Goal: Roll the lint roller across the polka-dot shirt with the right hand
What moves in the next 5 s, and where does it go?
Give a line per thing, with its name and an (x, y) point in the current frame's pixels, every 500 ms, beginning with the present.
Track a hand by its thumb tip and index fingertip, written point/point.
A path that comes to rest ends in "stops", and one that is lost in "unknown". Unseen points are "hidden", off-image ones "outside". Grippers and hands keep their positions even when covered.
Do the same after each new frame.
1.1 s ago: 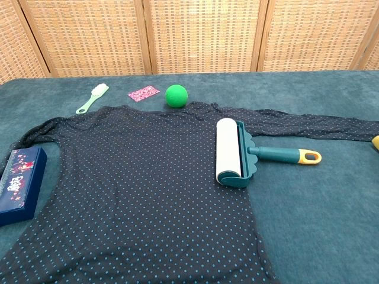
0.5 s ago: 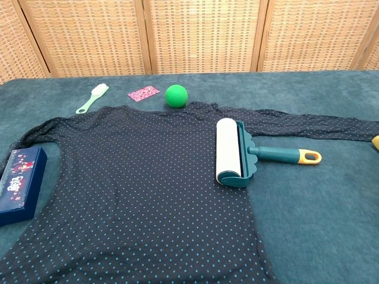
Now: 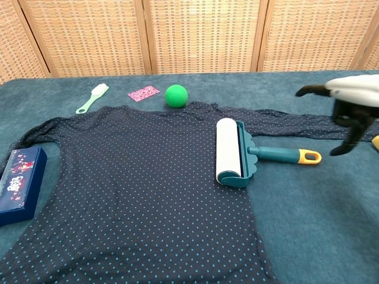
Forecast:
teal lint roller: (253, 153) (253, 153) (253, 153) (252, 153) (247, 148) (243, 138) (240, 136) (208, 153) (171, 174) (192, 164) (234, 144)
right robot hand: (332, 154)/(297, 95) (291, 160)/(276, 134) (285, 161)/(275, 142) (280, 164)/(272, 147) (273, 151)/(265, 137) (274, 128)/(263, 117) (269, 122)/(257, 114) (235, 138)/(221, 129) (194, 158)/(181, 148) (215, 149)/(202, 140) (257, 131)/(246, 123)

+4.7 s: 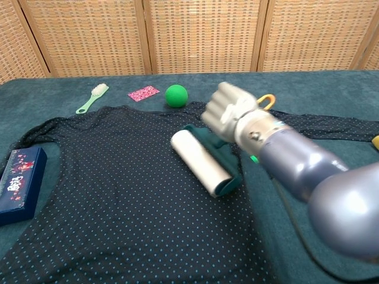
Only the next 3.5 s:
teal lint roller: (215, 151) (247, 138) (192, 164) (147, 195) (204, 162) (244, 147) (250, 149) (249, 150)
right robot hand: (239, 138)/(226, 130) (269, 127)/(259, 119) (214, 150)/(203, 141) (168, 179)/(158, 170) (227, 149)/(216, 139) (269, 135)/(257, 124) (305, 124)/(266, 77) (354, 140)/(318, 63)

